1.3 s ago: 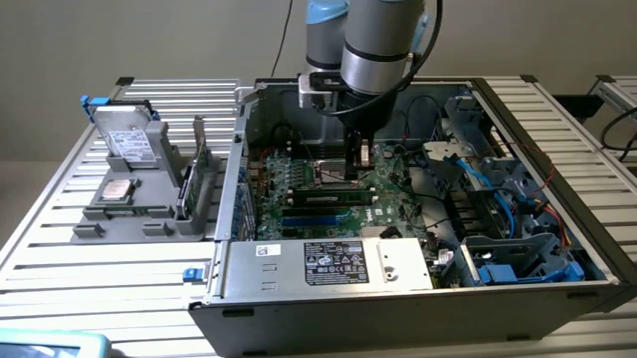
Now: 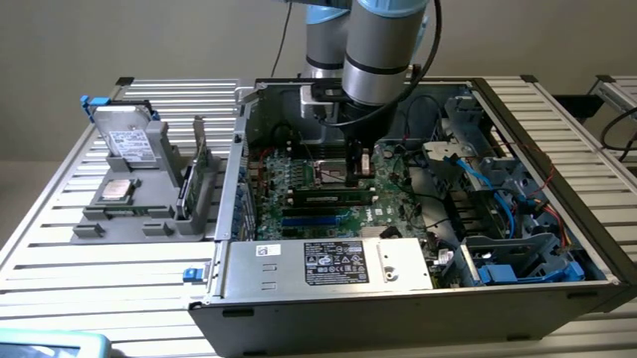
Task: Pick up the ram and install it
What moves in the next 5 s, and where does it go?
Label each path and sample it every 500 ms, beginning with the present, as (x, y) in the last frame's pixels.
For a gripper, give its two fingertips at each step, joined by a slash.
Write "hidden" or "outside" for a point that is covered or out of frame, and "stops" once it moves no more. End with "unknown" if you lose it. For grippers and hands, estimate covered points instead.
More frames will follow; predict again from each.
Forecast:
gripper: (351, 185)/(351, 185) (351, 188)/(351, 188) (351, 192)/(351, 192) (351, 189)/(351, 189) (351, 181)/(351, 182) (347, 178)/(347, 178) (342, 178)/(342, 178) (335, 178)/(335, 178) (329, 181)/(329, 181) (326, 185)/(326, 185) (324, 189)/(324, 189)

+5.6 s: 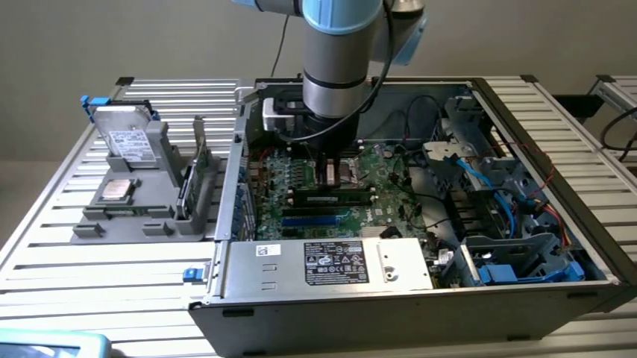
gripper: (323, 192)/(323, 192) (323, 194)/(323, 194) (324, 189)/(324, 189) (325, 183)/(325, 183) (329, 181)/(329, 181) (335, 178)/(335, 178) (341, 174)/(341, 174) stops

